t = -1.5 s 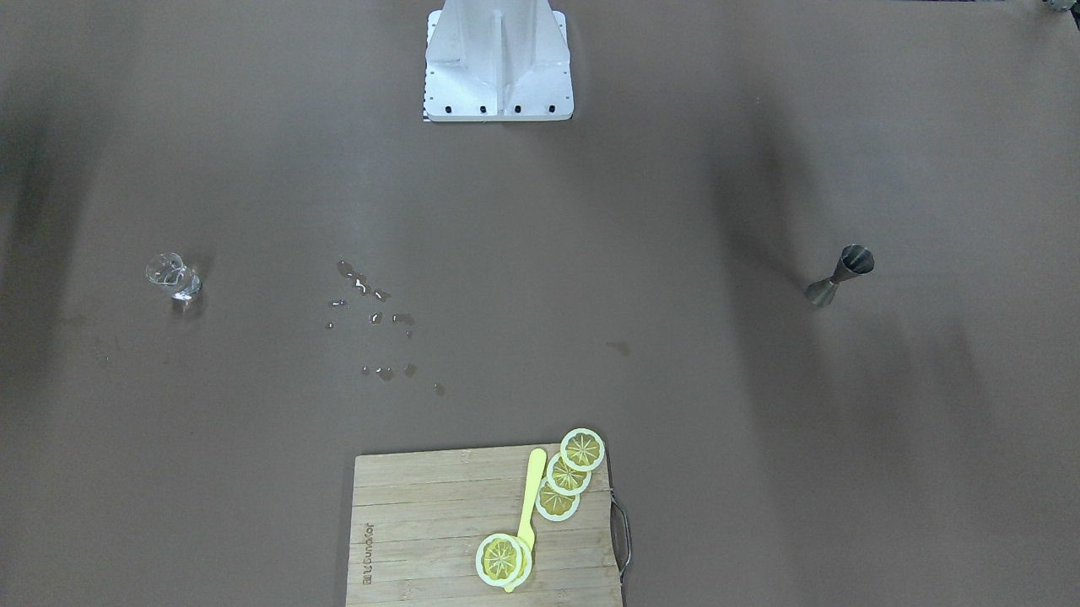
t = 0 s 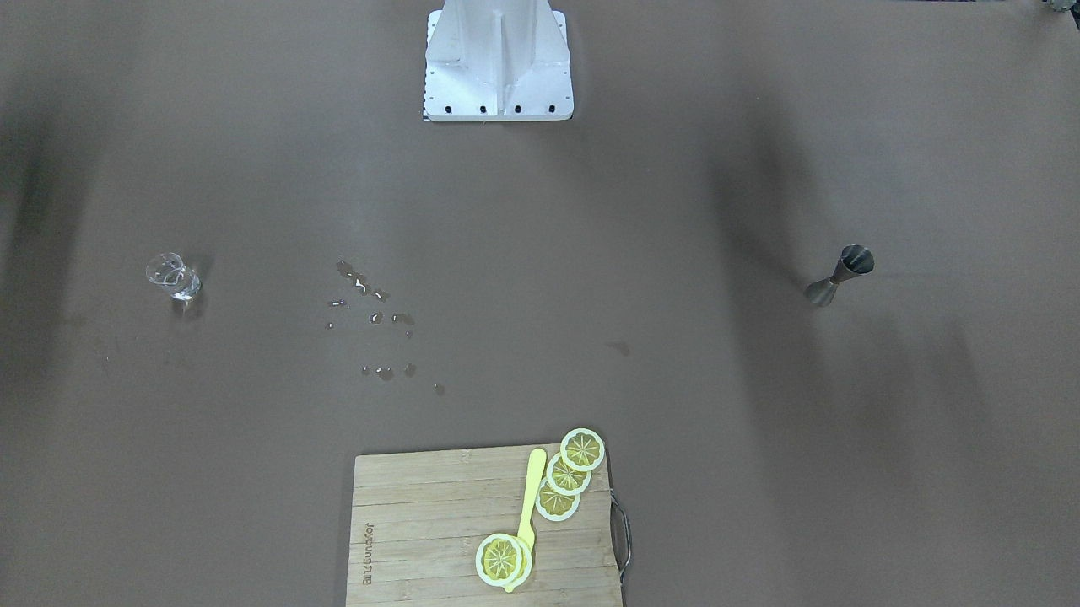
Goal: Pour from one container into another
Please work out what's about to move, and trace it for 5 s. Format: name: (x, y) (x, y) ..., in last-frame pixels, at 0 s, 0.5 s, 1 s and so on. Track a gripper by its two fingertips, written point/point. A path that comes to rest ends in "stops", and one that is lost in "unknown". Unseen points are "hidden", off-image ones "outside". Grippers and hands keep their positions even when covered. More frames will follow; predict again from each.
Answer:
robot's left gripper: outside outside outside outside outside outside outside outside outside outside/(1050, 241) (1041, 264)/(968, 259)
robot's right gripper: outside outside outside outside outside outside outside outside (46, 250)/outside (64, 244)/(1, 280) (106, 255)/(50, 288)

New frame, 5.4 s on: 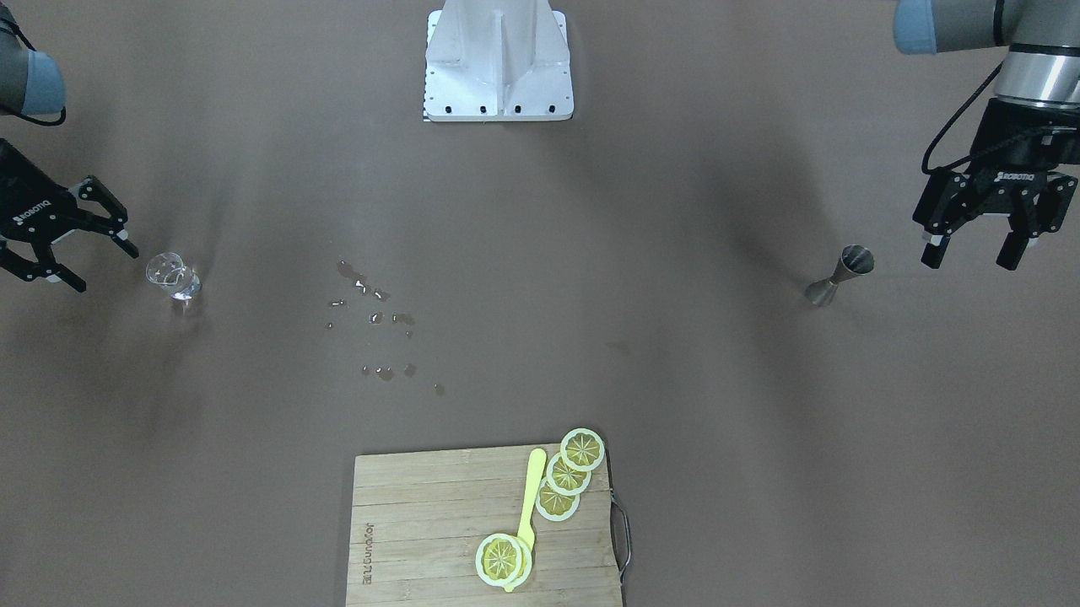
robot's left gripper: (1004, 269)/(932, 267) (1014, 265)/(941, 265) (1027, 272)/(950, 269) (1030, 272)/(957, 272) (994, 259)/(930, 261) (961, 238)/(899, 239) (917, 216)/(856, 215) (914, 210)/(854, 210) (906, 221)/(846, 221) (888, 232)/(830, 232) (885, 240)/(828, 241)
robot's right gripper: (140, 259)/(93, 290) (185, 255)/(128, 293) (191, 264)/(135, 301) (196, 259)/(140, 294) (201, 262)/(146, 295) (211, 268)/(158, 302) (214, 271)/(161, 303) (213, 273)/(165, 303) (210, 276)/(167, 303) (205, 281)/(171, 303) (204, 284)/(175, 301)

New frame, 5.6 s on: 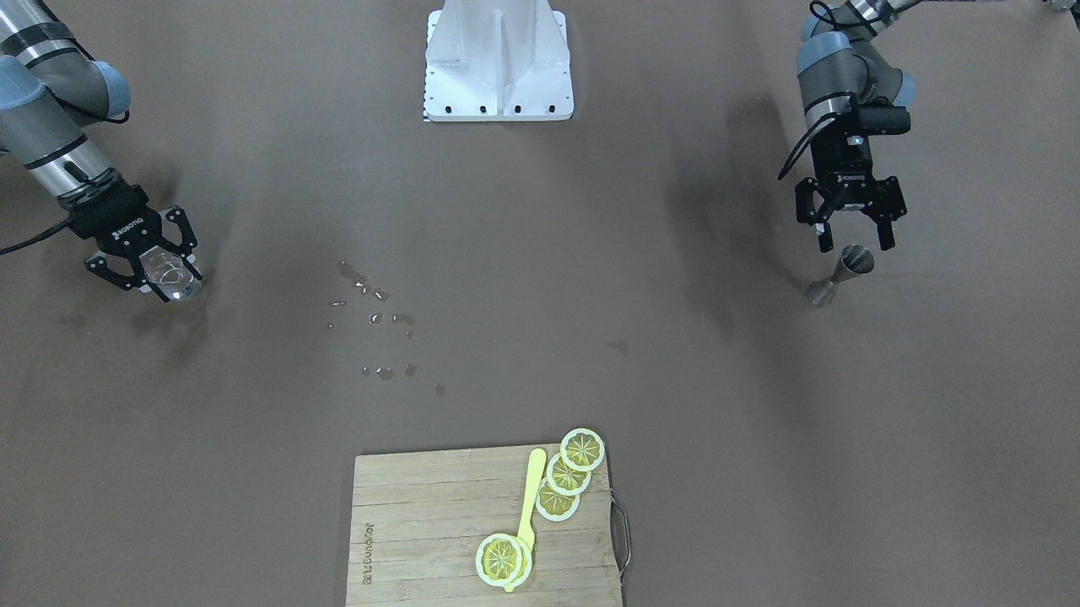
small clear glass cup: (170, 273) (224, 271) (275, 268) (296, 268) (299, 262) (302, 255) stops
robot's left gripper: (883, 255)/(827, 257) (881, 262)/(825, 265) (877, 268)/(822, 272) (876, 270)/(822, 275) (875, 277)/(821, 284) (874, 283)/(820, 289) (865, 291)/(831, 295) (862, 293)/(835, 296) (862, 295)/(835, 298) (858, 297)/(836, 300) (850, 298)/(838, 300)
robot's right gripper: (200, 279)/(173, 299) (222, 275)/(197, 299) (304, 271)/(279, 297) (323, 272)/(301, 299) (310, 269)/(287, 297) (318, 260)/(297, 288) (330, 249)/(310, 277) stops

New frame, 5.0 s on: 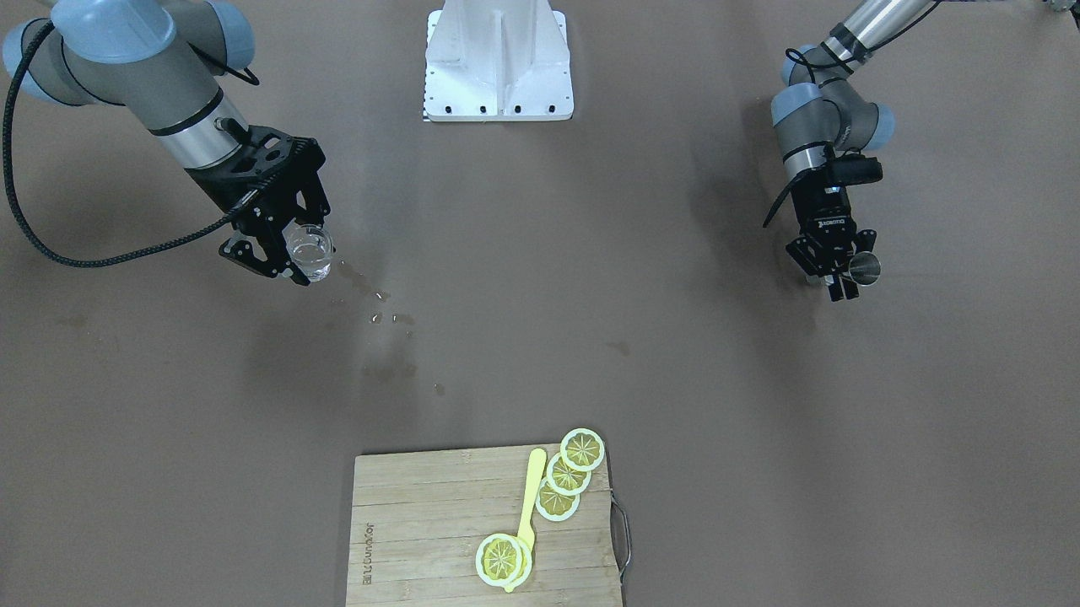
small clear glass cup: (309, 253) (304, 254) (301, 254) (303, 251) (305, 248) (308, 244) (318, 241) (328, 237) (335, 235) (331, 239) (327, 242)
steel double-cone jigger: (842, 275) (830, 270) (814, 265) (747, 269) (680, 274) (613, 278) (551, 286) (488, 293) (440, 295) (425, 283) (411, 270)
robot's left gripper: (850, 299)/(838, 300) (844, 295)/(831, 296) (821, 290)/(809, 291) (768, 288)/(754, 288) (695, 294)/(681, 293) (624, 306)/(611, 302) (550, 328)/(539, 321) (483, 332)/(475, 323) (440, 323)/(433, 312) (418, 319)/(411, 308) (404, 287)/(399, 276)
robot's right gripper: (331, 255)/(310, 282) (327, 254)/(306, 282) (323, 258)/(301, 286) (313, 263)/(289, 291) (313, 259)/(290, 287) (331, 245)/(311, 274) (340, 236)/(324, 266) (350, 235)/(336, 265) (353, 236)/(339, 266) (348, 236)/(337, 266) (339, 248)/(327, 279)

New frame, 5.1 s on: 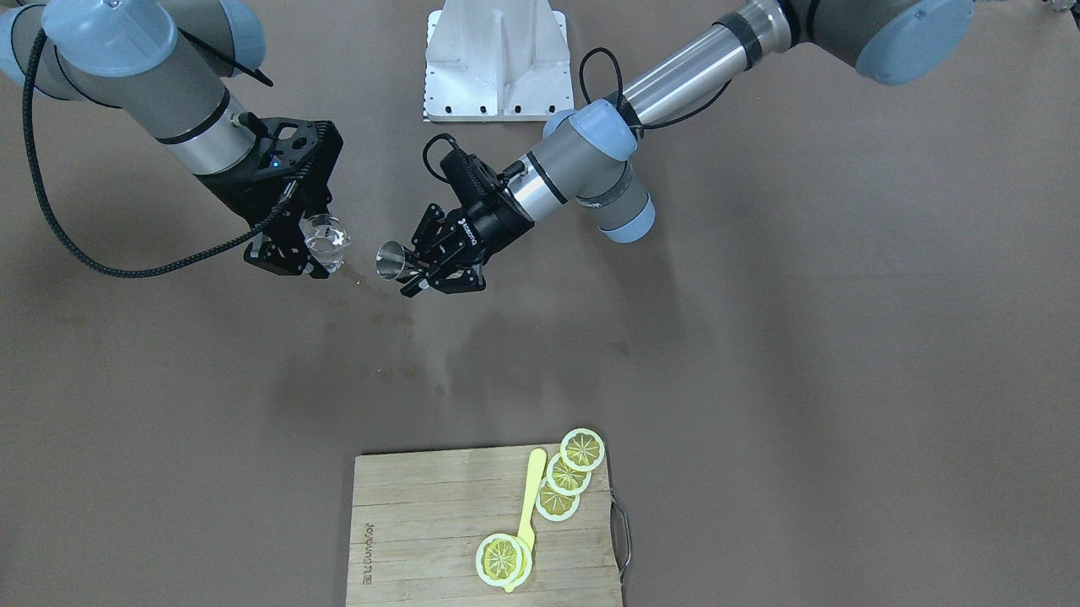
small clear glass cup: (326, 243) (337, 242) (347, 240) (345, 228) (343, 217) (346, 213) (348, 209) (349, 205) (349, 194) stops
steel double-cone jigger: (408, 268) (411, 252) (413, 238) (413, 238) (412, 237) (406, 233) (399, 229) stops
robot's left gripper: (405, 281)/(401, 269) (410, 267)/(408, 255) (408, 264)/(406, 253) (408, 264)/(406, 253) (407, 264)/(405, 253) (398, 260)/(397, 249) (392, 258)/(390, 247) (385, 254)/(383, 243) stops
robot's right gripper: (338, 252)/(326, 284) (353, 253)/(340, 286) (360, 235)/(348, 268) (359, 222)/(349, 255) (353, 210)/(343, 242) (357, 202)/(348, 234) (356, 198)/(348, 230) (355, 194)/(347, 227) (352, 187)/(345, 220) stops

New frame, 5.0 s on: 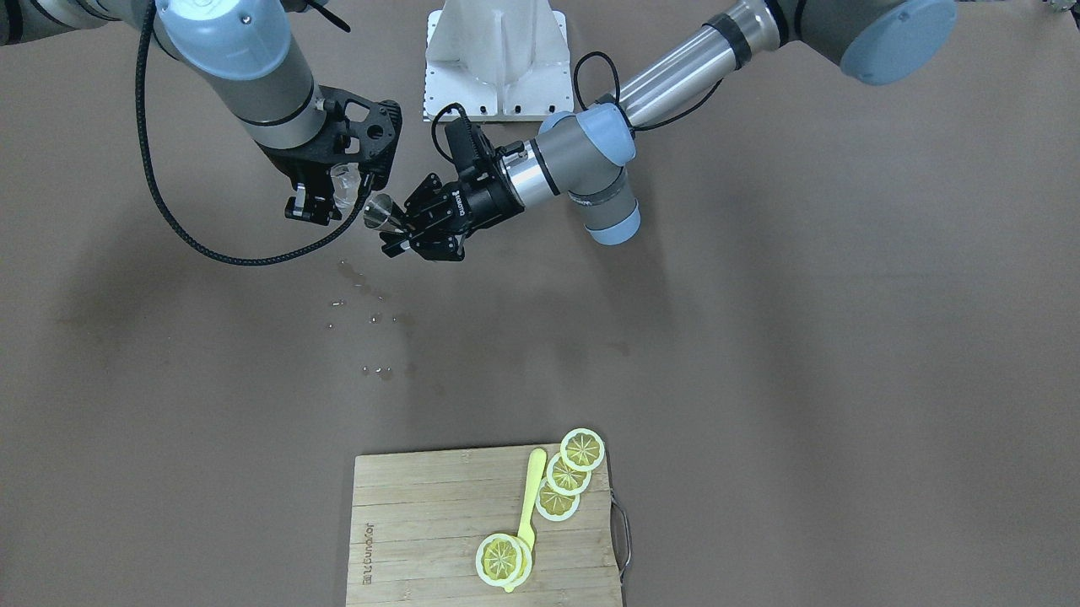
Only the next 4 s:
small clear glass cup: (346, 189) (344, 192) (347, 194) (350, 196) (352, 199) (339, 194) (318, 190) (282, 197) (246, 204)
steel double-cone jigger: (393, 224) (393, 224) (392, 224) (390, 223) (388, 223) (388, 223) (391, 223) (403, 225) (415, 227)
robot's right gripper: (347, 181)/(339, 215) (342, 185)/(334, 218) (348, 191)/(340, 224) (349, 192)/(342, 225) (345, 189)/(339, 222) (331, 182)/(324, 216) (323, 191)/(314, 224) (296, 194)/(285, 227) (266, 205)/(250, 236)

